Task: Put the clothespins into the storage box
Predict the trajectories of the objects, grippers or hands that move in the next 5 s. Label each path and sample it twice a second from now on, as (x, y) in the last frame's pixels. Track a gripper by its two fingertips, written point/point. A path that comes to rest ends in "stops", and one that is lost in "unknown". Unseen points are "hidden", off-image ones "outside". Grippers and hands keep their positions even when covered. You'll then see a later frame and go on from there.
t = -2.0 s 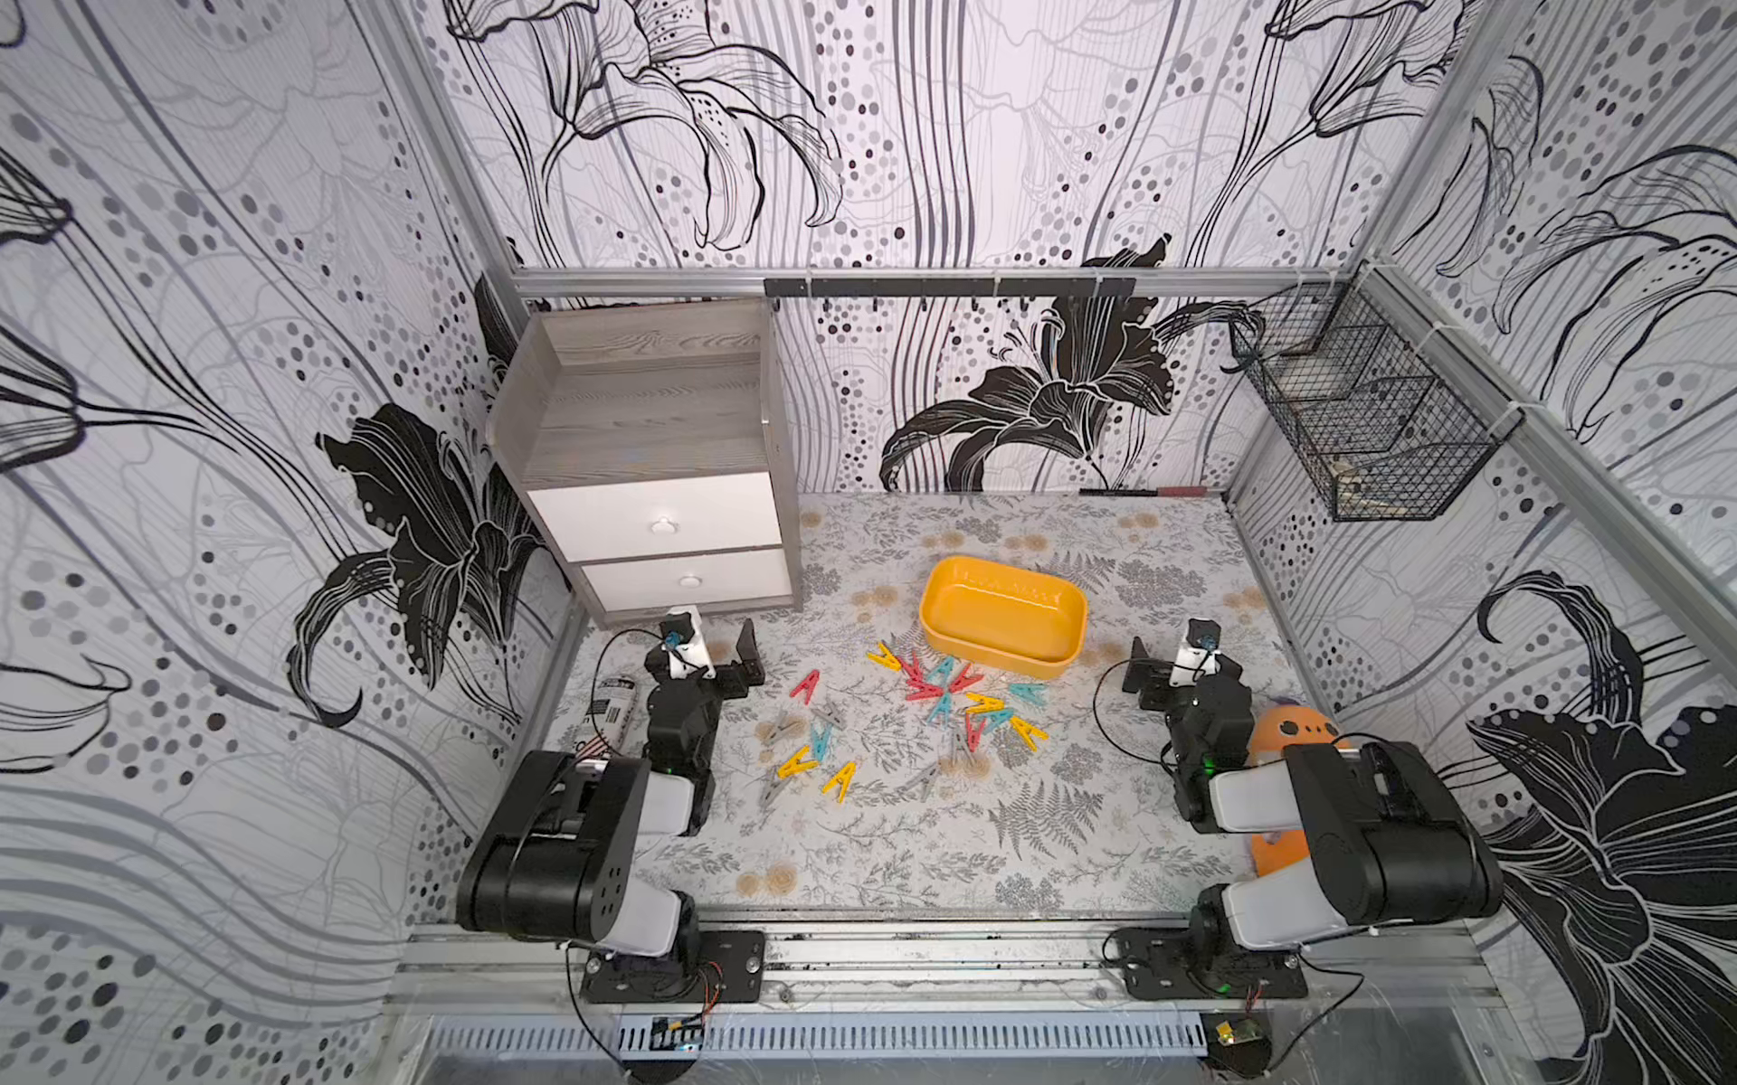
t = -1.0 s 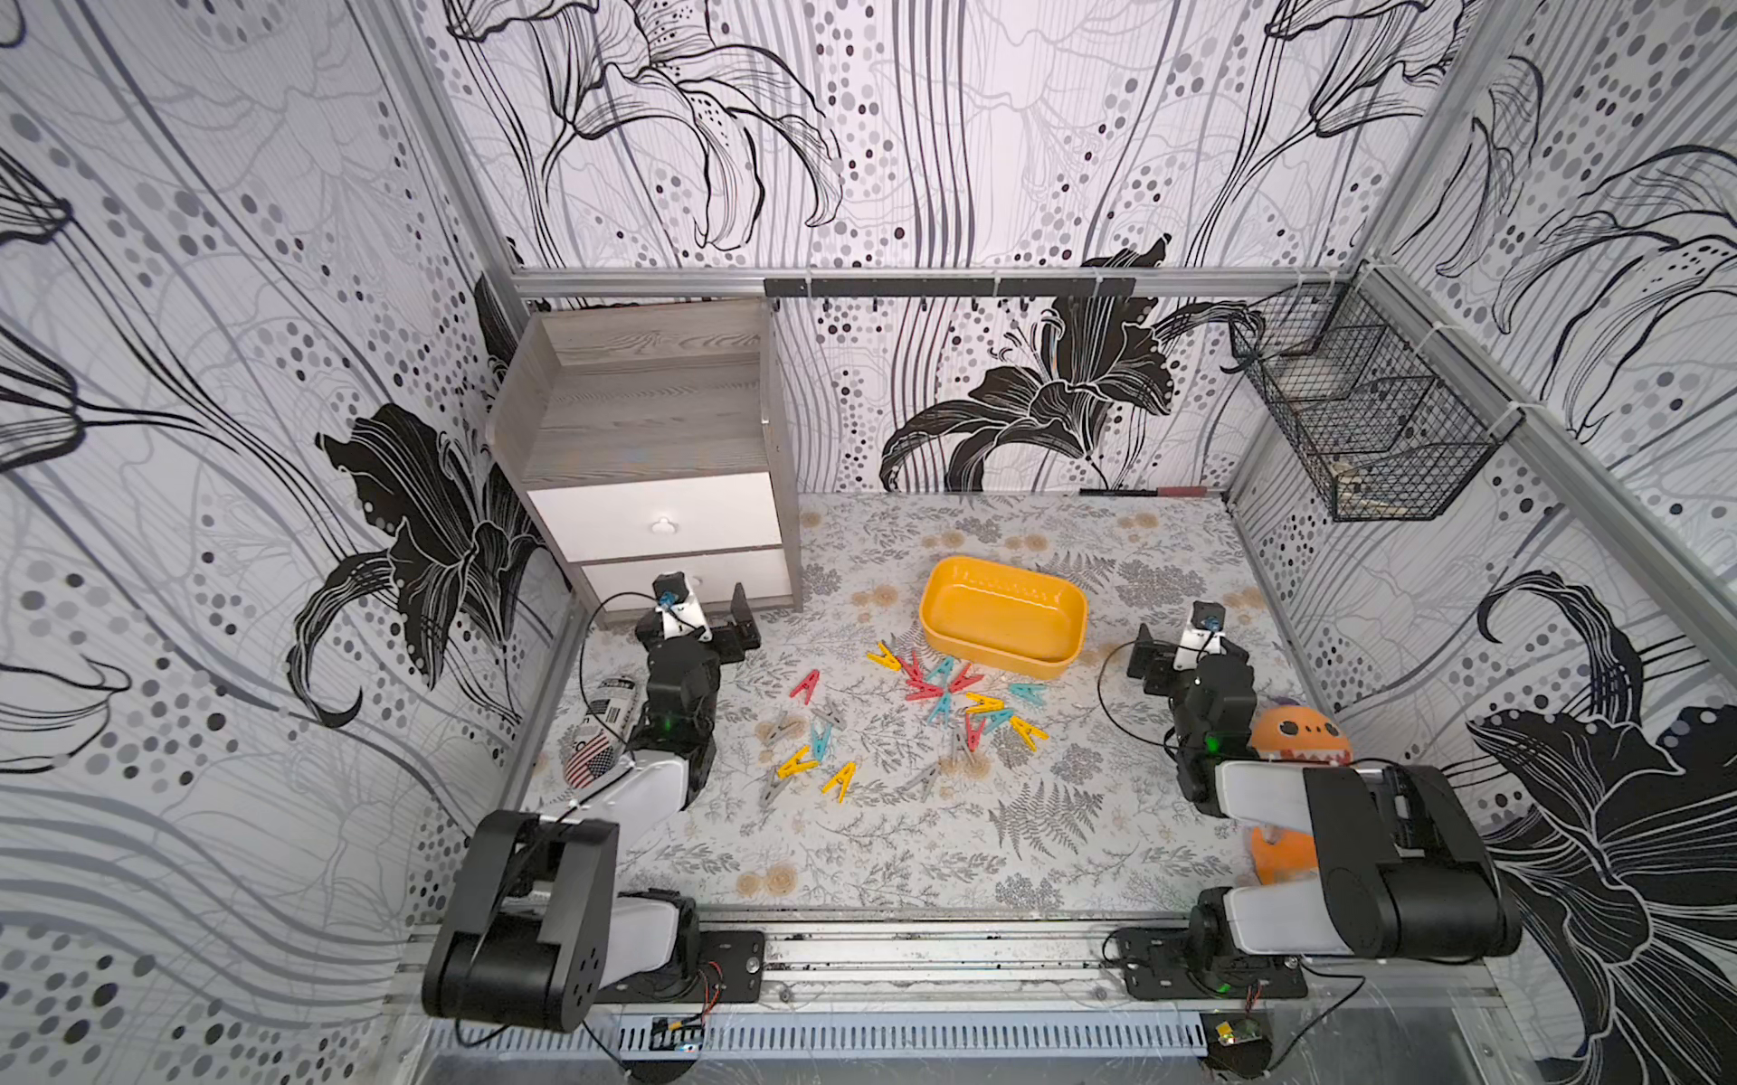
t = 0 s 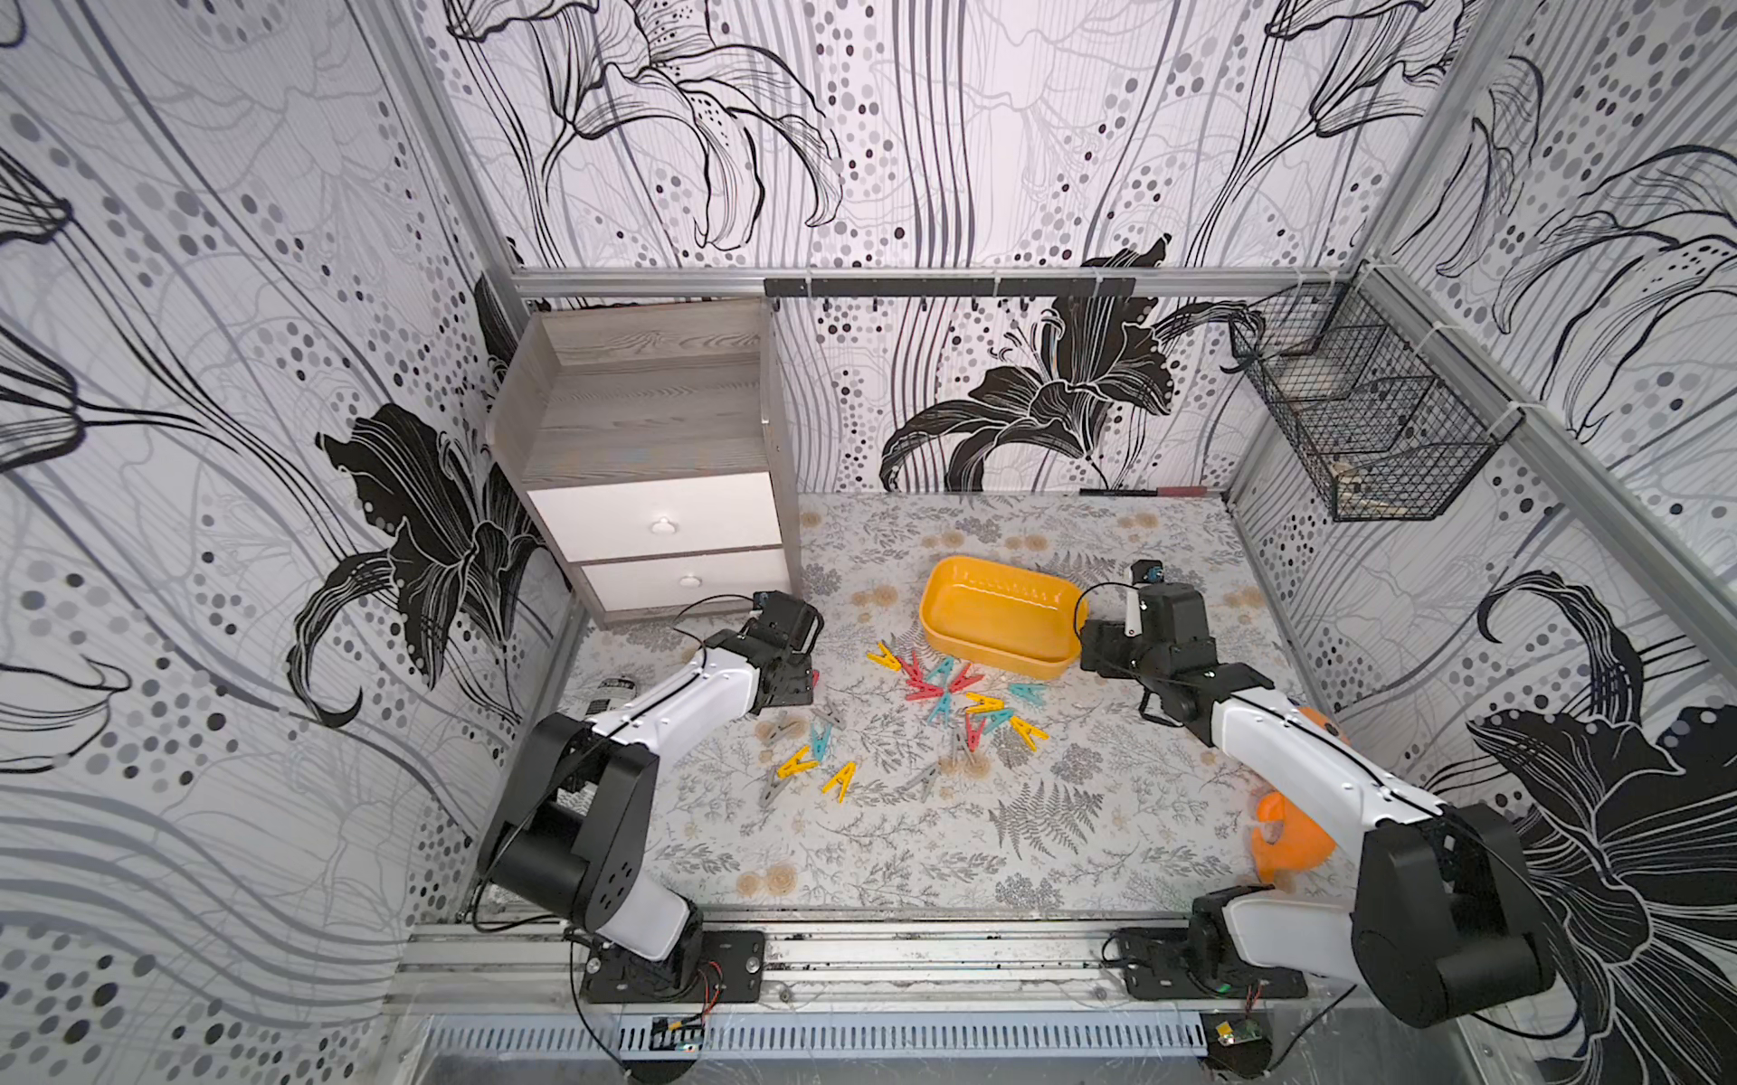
red clothespin: (806, 686) hidden hidden hidden hidden hidden hidden (934, 618) stops
robot's left gripper: (747, 685)/(795, 684) (764, 693)/(798, 694) (788, 683)/(809, 685) (807, 686)/(813, 687) (859, 659)/(861, 659) (967, 597)/(969, 597) (927, 619)/(932, 620) (927, 591)/(948, 594) (826, 633)/(859, 630) (756, 727)/(790, 722) (759, 724)/(789, 720)
robot's right gripper: (1081, 634)/(1139, 637) (1081, 639)/(1136, 643) (1080, 643)/(1134, 647) (1080, 645)/(1133, 649) (1083, 647)/(1137, 651) (1089, 642)/(1144, 647) (1088, 645)/(1143, 651) (1083, 644)/(1137, 648) (1066, 670)/(1110, 670) (1057, 678)/(1100, 677) (1053, 676)/(1096, 676)

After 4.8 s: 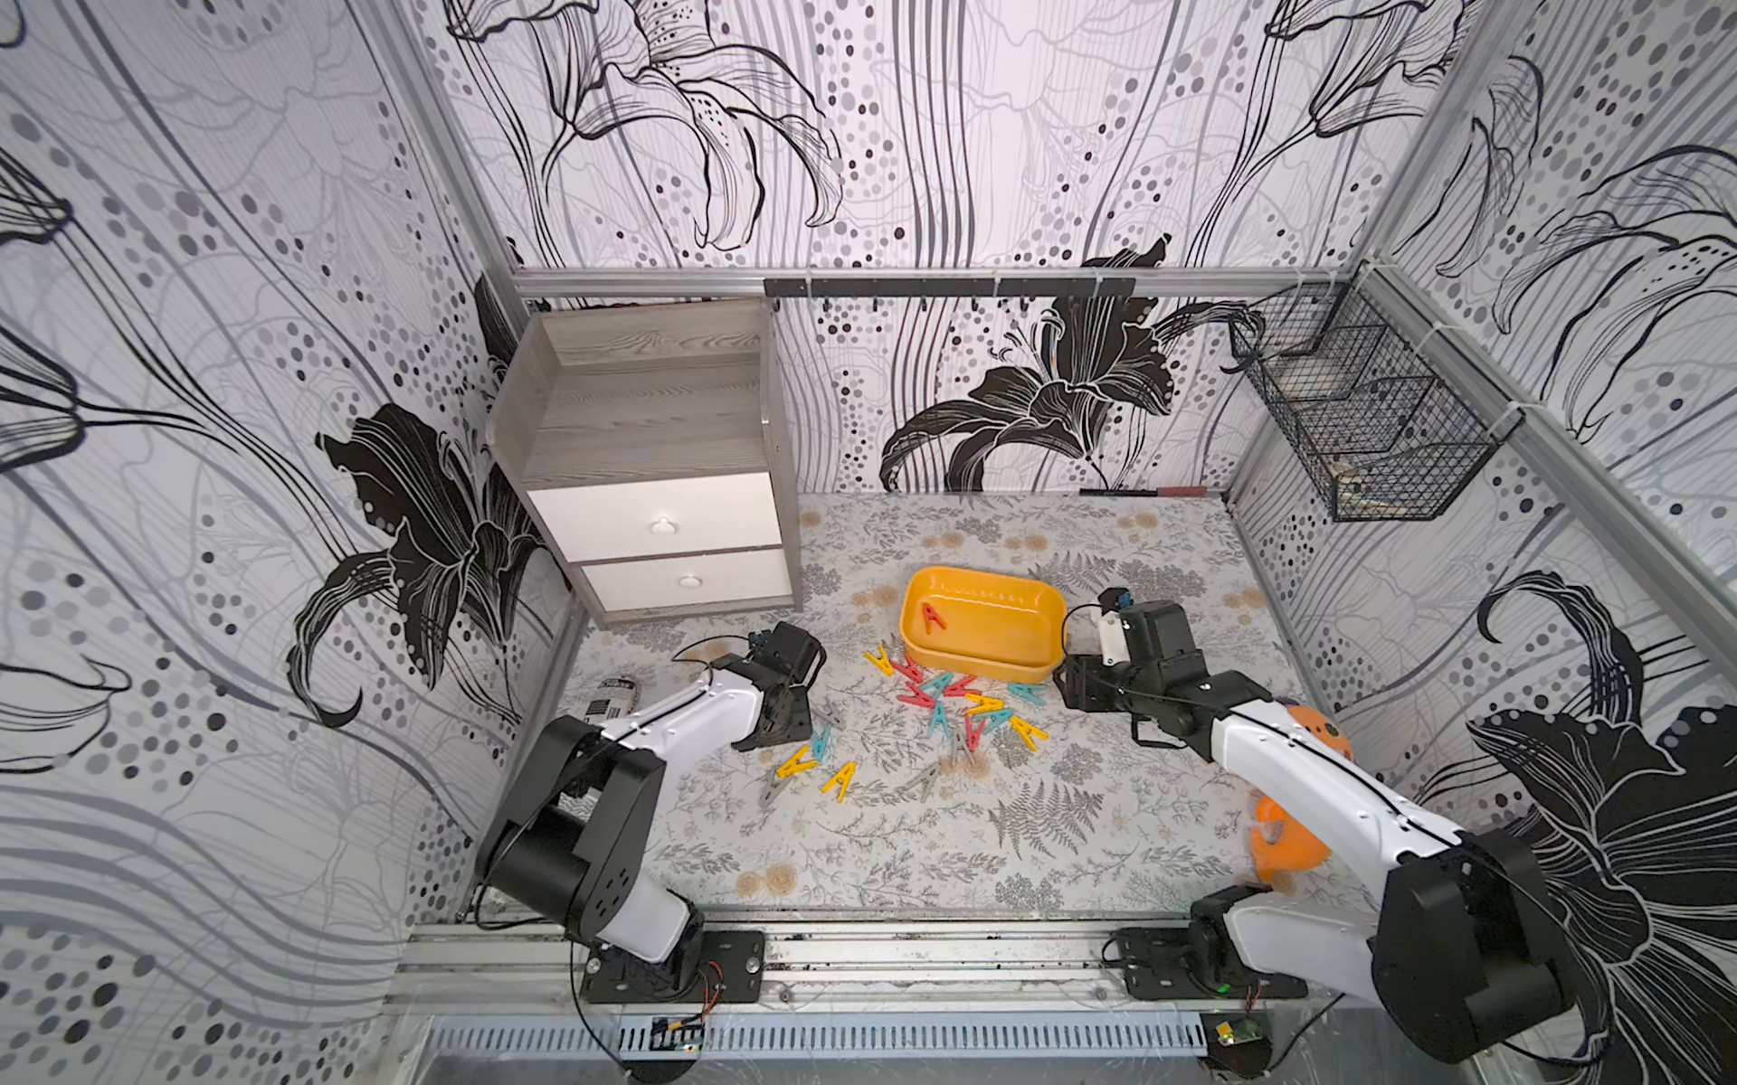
robot's left gripper: (760, 729)/(793, 724) (764, 720)/(791, 716) (769, 722)/(787, 720) (783, 700)/(788, 699) (912, 585)/(916, 585) (949, 613)/(952, 613) (950, 607)/(960, 605) (904, 546)/(935, 539) (840, 638)/(854, 633) (854, 644)/(866, 640) (863, 650)/(873, 648)

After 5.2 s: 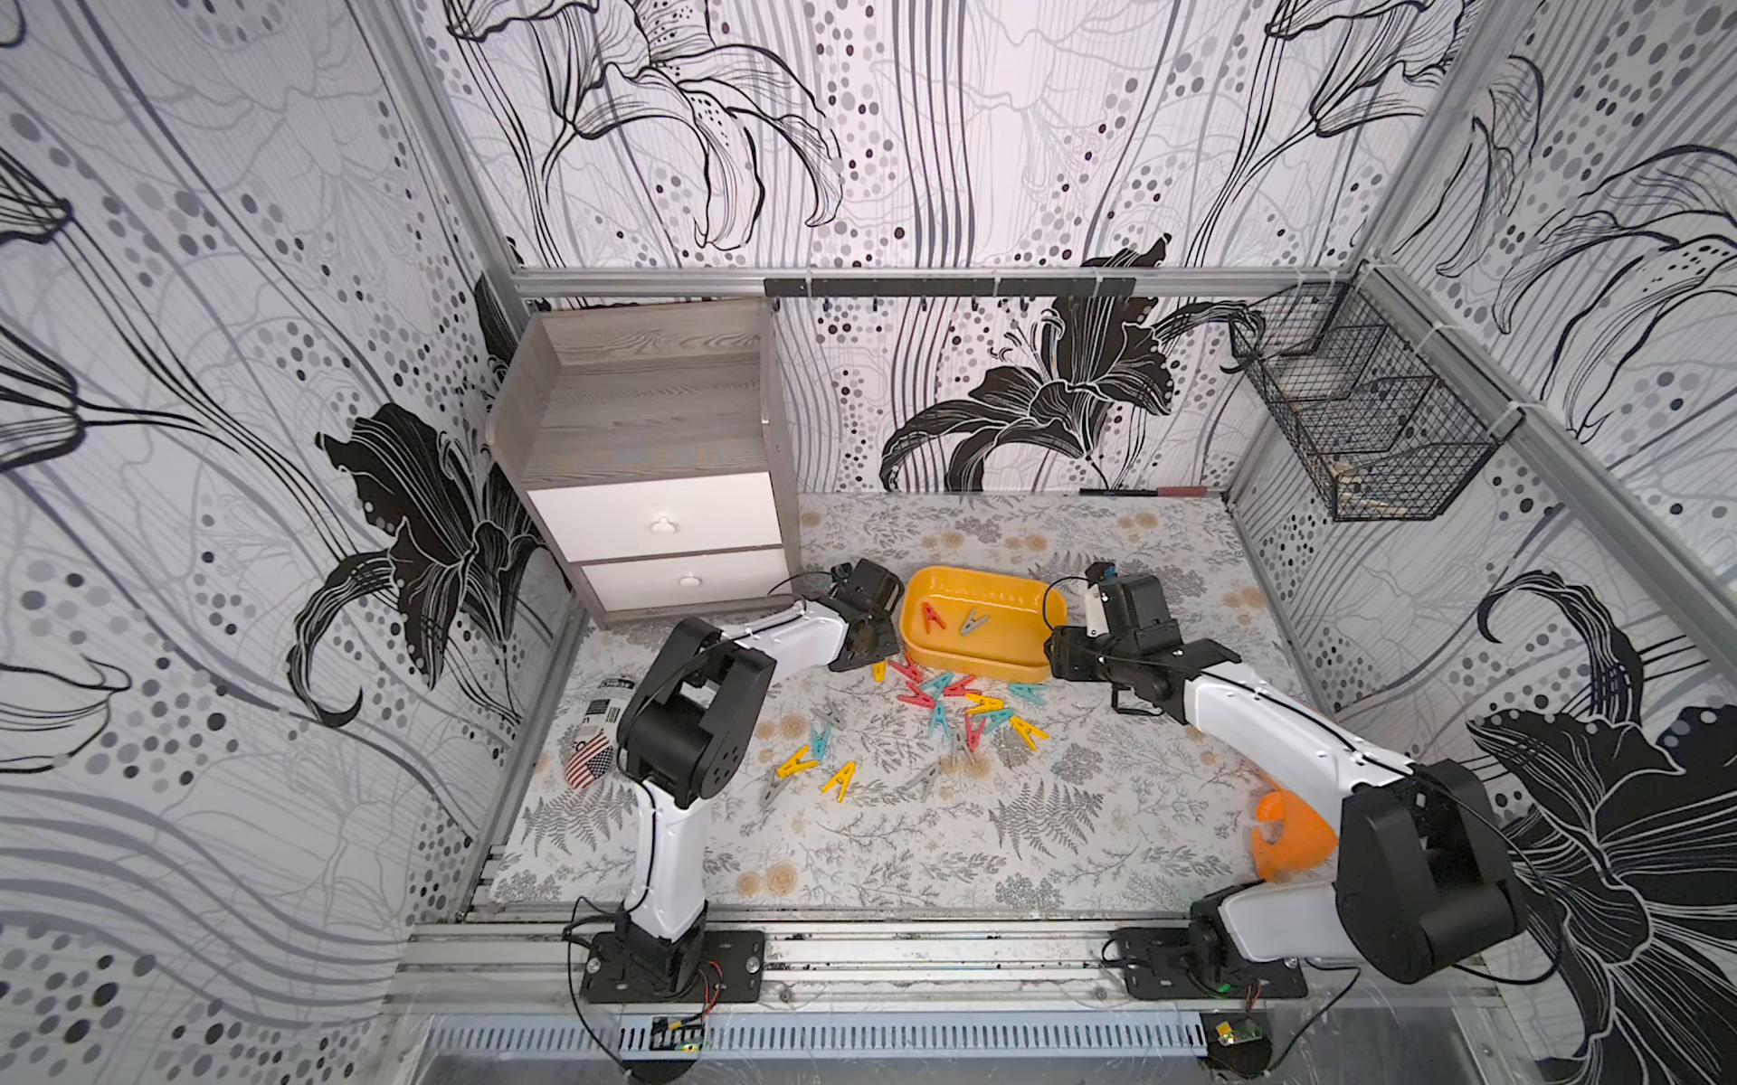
yellow clothespin: (879, 665) (885, 624) (961, 616) hidden hidden (944, 627) stops
robot's left gripper: (868, 646)/(870, 646) (873, 595)/(874, 595) (949, 585)/(950, 585) (926, 602)/(930, 603) (919, 609)/(929, 611) (891, 557)/(918, 556) (814, 696)/(842, 694) (821, 693)/(843, 690) (830, 694)/(839, 693) (849, 671)/(850, 670) (943, 587)/(944, 587)

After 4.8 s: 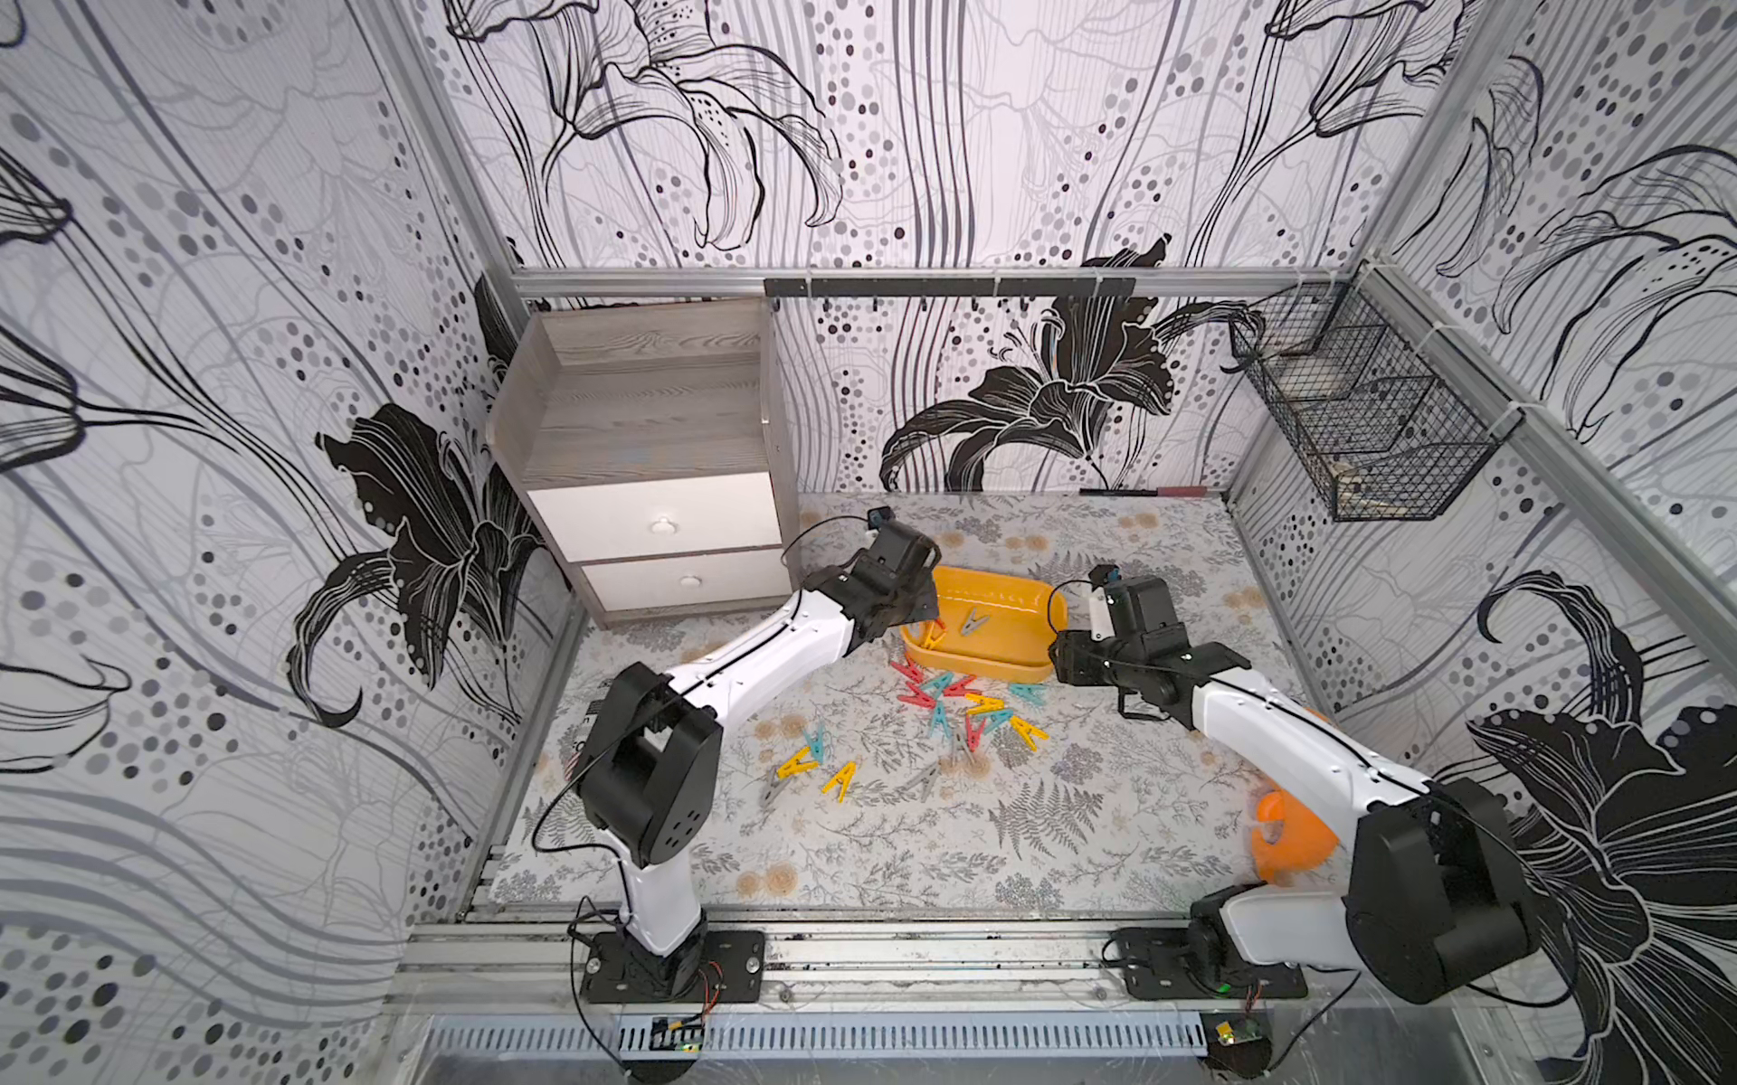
teal clothespin: (817, 746) (817, 746) (817, 746) (817, 746) (817, 746) (817, 746) (815, 747) (831, 717) (896, 646) (964, 628) (966, 638)
robot's left gripper: (912, 594)/(913, 594) (945, 628)/(946, 628) (944, 624)/(957, 624) (941, 580)/(965, 577) (796, 705)/(826, 700) (790, 723)/(811, 716) (796, 734)/(809, 730) (807, 720)/(810, 719) (906, 599)/(907, 599) (950, 612)/(951, 611) (947, 607)/(962, 604)

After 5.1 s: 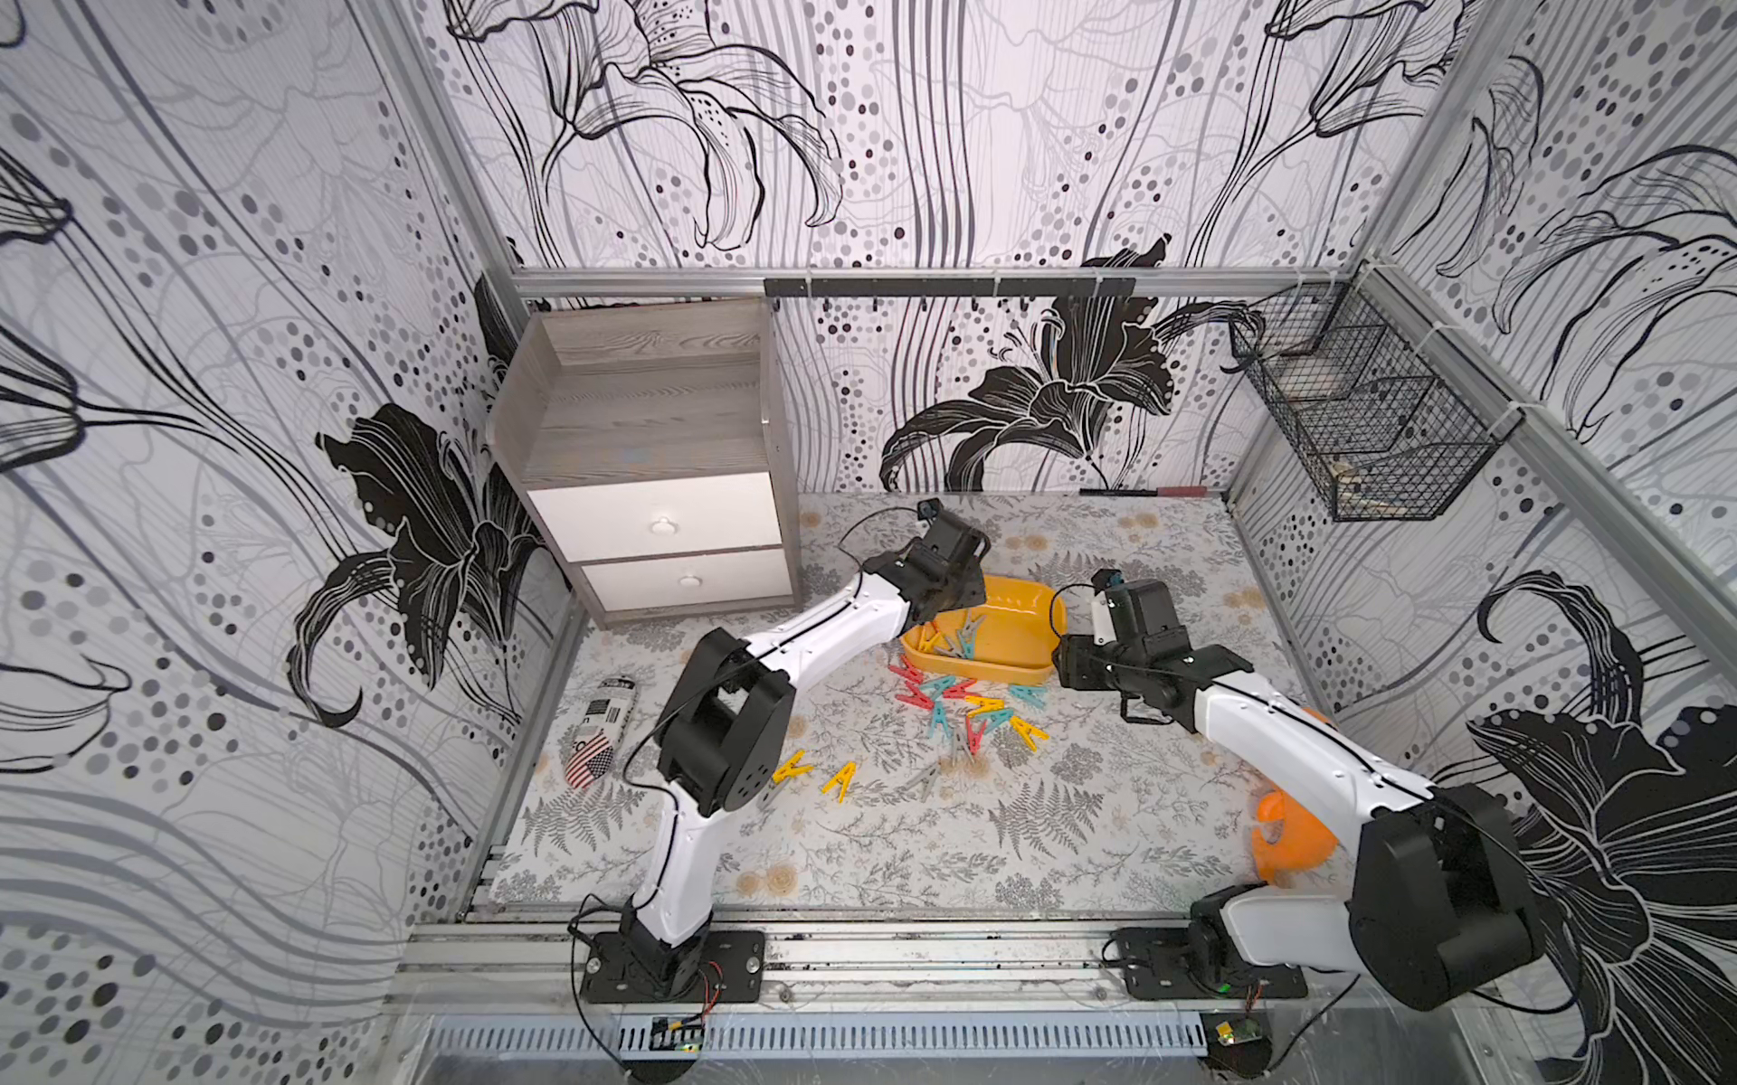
robot's left gripper: (947, 582)/(966, 579) (830, 661)/(860, 658) (758, 754)/(787, 744) (767, 746)/(794, 740) (776, 757)/(801, 753) (789, 752)/(812, 751) (796, 757)/(817, 757) (805, 753)/(809, 753) (914, 621)/(917, 620) (967, 617)/(970, 617) (971, 618)/(984, 615)

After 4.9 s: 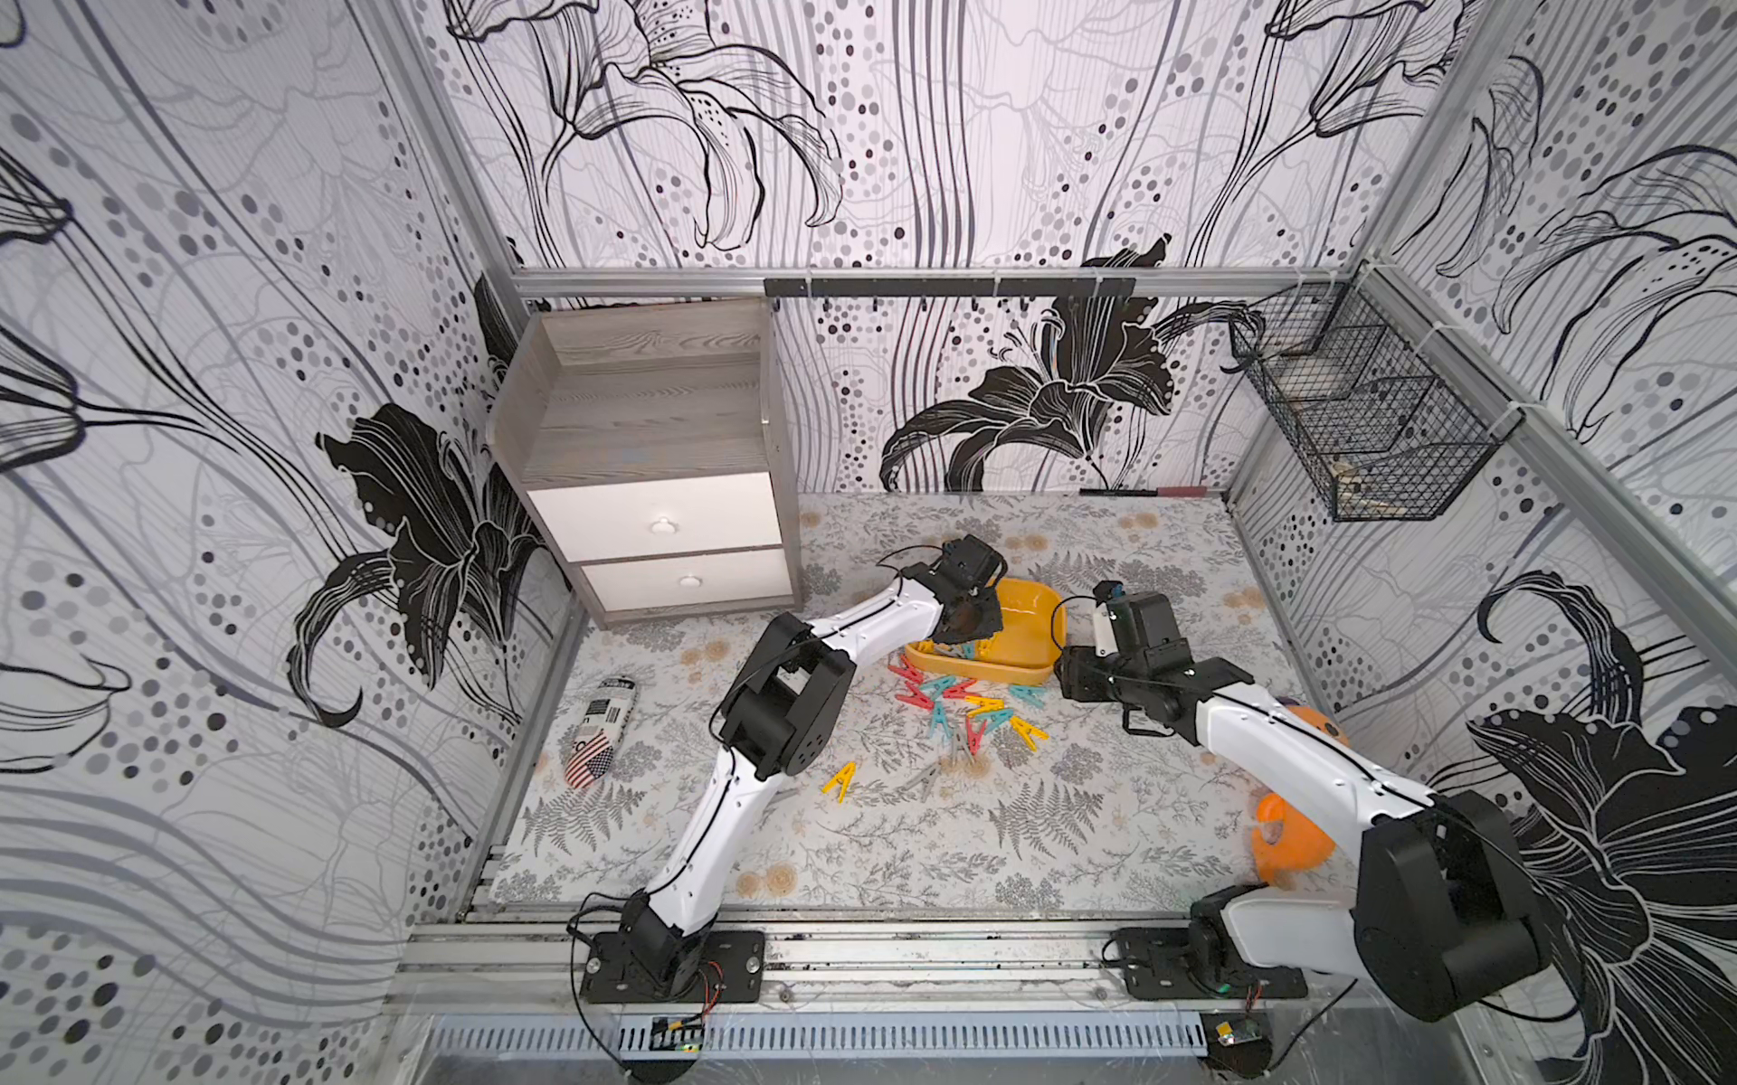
yellow clothespin: (1026, 732) (1026, 732) (1026, 732) (1026, 732) (1018, 732) hidden hidden hidden (1020, 629) stops
robot's left gripper: (971, 621)/(980, 620) (961, 560)/(983, 555) (842, 664)/(867, 660) (833, 653)/(857, 649) (817, 653)/(842, 648) stops
robot's right gripper: (1055, 669)/(1094, 669) (1059, 691)/(1078, 689) (1046, 738)/(1067, 736) (1041, 739)/(1063, 738) (1014, 731)/(1031, 728) (1023, 729)/(1026, 729) (1029, 648)/(1032, 648) (1039, 615)/(1042, 615) (1033, 618)/(1039, 617) (1047, 596)/(1058, 595) (1050, 713)/(1063, 711)

